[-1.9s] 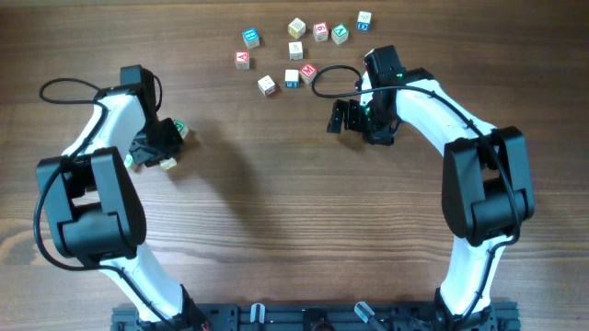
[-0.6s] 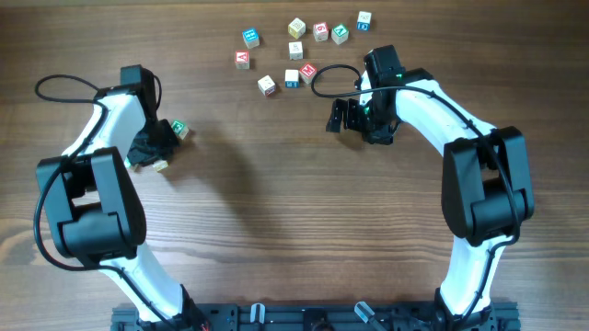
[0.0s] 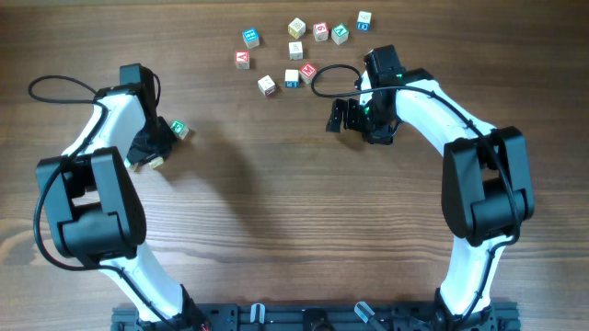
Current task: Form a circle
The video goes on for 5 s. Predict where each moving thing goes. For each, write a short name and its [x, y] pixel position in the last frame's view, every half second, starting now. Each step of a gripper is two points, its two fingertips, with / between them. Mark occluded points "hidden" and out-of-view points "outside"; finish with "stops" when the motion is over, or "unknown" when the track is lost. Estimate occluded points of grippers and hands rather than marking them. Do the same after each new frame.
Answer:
robot's left gripper: [149, 159]/[158, 155] [149, 161]/[158, 157] [146, 165]/[158, 159] [145, 164]/[159, 157] [142, 162]/[161, 153] [140, 163]/[163, 151] [138, 166]/[165, 153] [139, 167]/[169, 151] [130, 159]/[162, 140] [127, 110]/[173, 96] [178, 134]/[209, 102]
robot's right gripper: [329, 129]/[365, 138] [329, 129]/[364, 137] [329, 129]/[364, 137] [328, 127]/[364, 136] [328, 127]/[364, 136] [328, 127]/[364, 136] [328, 126]/[363, 135] [327, 125]/[363, 134] [327, 125]/[363, 134] [324, 113]/[358, 120] [319, 95]/[353, 101]

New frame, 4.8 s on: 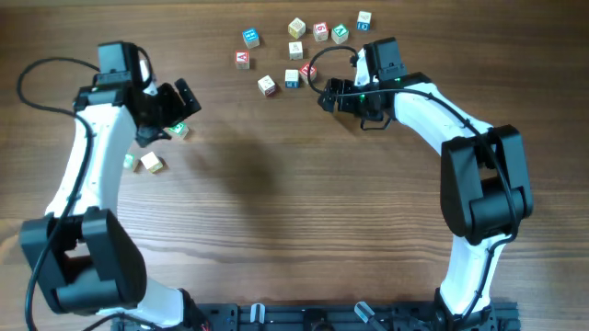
robot's left gripper: [160, 127]/[196, 104] [175, 137]/[205, 105] [172, 144]/[196, 109] [179, 142]/[199, 112] [183, 133]/[192, 119] [172, 141]/[195, 108] [162, 124]/[183, 88] [172, 130]/[188, 99] [171, 121]/[175, 111] [104, 70]/[109, 60] [84, 194]/[90, 183]
robot's right gripper: [321, 101]/[355, 107] [319, 104]/[352, 115] [341, 131]/[358, 135] [339, 136]/[357, 139] [339, 137]/[358, 140] stops

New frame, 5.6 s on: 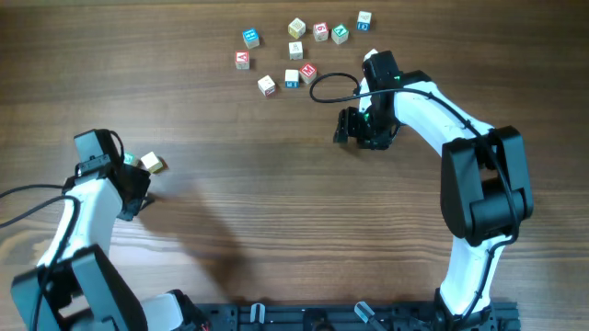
robot's left gripper: [134, 201]/[138, 189] [125, 195]/[132, 177] [118, 193]/[127, 169] [157, 213]/[160, 207] [142, 199]/[144, 193] [164, 227]/[164, 227] [123, 209]/[123, 209] [127, 199]/[127, 196] [105, 211]/[105, 210] [56, 147]/[57, 142] [59, 132]/[59, 132]
robot's right gripper: [337, 140]/[362, 145] [336, 140]/[362, 145] [336, 141]/[363, 147] [336, 141]/[363, 147] [336, 141]/[363, 147] [336, 141]/[363, 146] [336, 141]/[363, 146] [336, 141]/[363, 146] [338, 144]/[356, 148] [251, 119]/[251, 119] [249, 127]/[250, 127]

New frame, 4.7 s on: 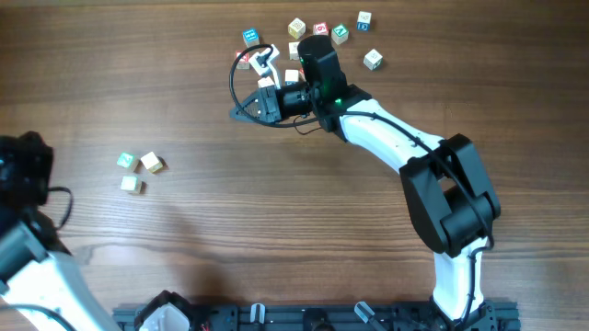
robot's left gripper: [36, 135]/[36, 134] [62, 135]/[62, 135] [55, 156]/[55, 156] [43, 175]/[43, 175] [46, 188]/[46, 188] [46, 188]/[46, 188] [47, 187]/[47, 187] [48, 188]/[48, 188] [50, 187]/[50, 187] stops
robot's right gripper: [232, 116]/[232, 116] [239, 128]/[239, 128] [249, 105]/[250, 105] [187, 134]/[187, 134] [185, 111]/[186, 111] [196, 117]/[196, 117] [194, 146]/[194, 146] [191, 153]/[191, 153] [170, 147]/[170, 147] [165, 152]/[165, 152] [150, 148]/[150, 148]

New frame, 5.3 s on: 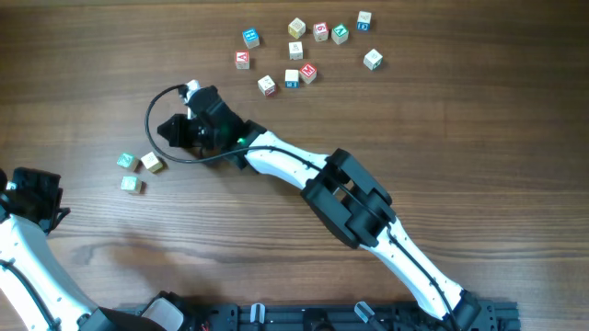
robot's left gripper: [53, 190]/[53, 190] [53, 190]/[53, 190] [54, 190]/[54, 190] [54, 190]/[54, 190] [54, 190]/[54, 190] [54, 190]/[54, 190] [54, 190]/[54, 190] [54, 190]/[54, 190] [58, 157]/[58, 157] [122, 114]/[122, 114] [124, 129]/[124, 129]
robot's right gripper: [157, 132]/[157, 132] [166, 147]/[166, 147] [172, 157]/[172, 157] [163, 157]/[163, 157] [160, 158]/[160, 158] [156, 159]/[156, 159] [154, 156]/[155, 157] [159, 155]/[159, 155] [215, 130]/[216, 130] [236, 138]/[236, 138] [236, 138]/[237, 137]

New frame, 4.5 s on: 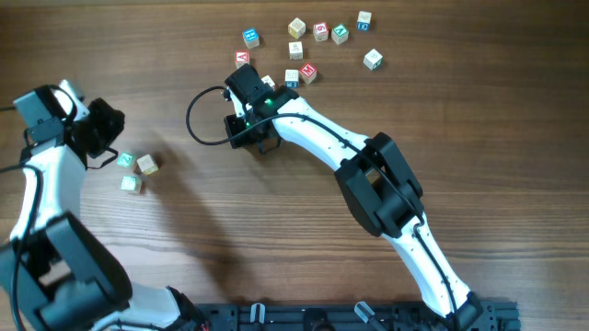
robot's left gripper: [122, 114]/[122, 114] [124, 129]/[124, 129] [132, 149]/[132, 149] [132, 150]/[132, 150] [116, 150]/[116, 150] [111, 153]/[111, 153] [124, 149]/[124, 149] [118, 155]/[118, 155] [120, 158]/[120, 158] [120, 158]/[120, 158] [112, 136]/[112, 136]

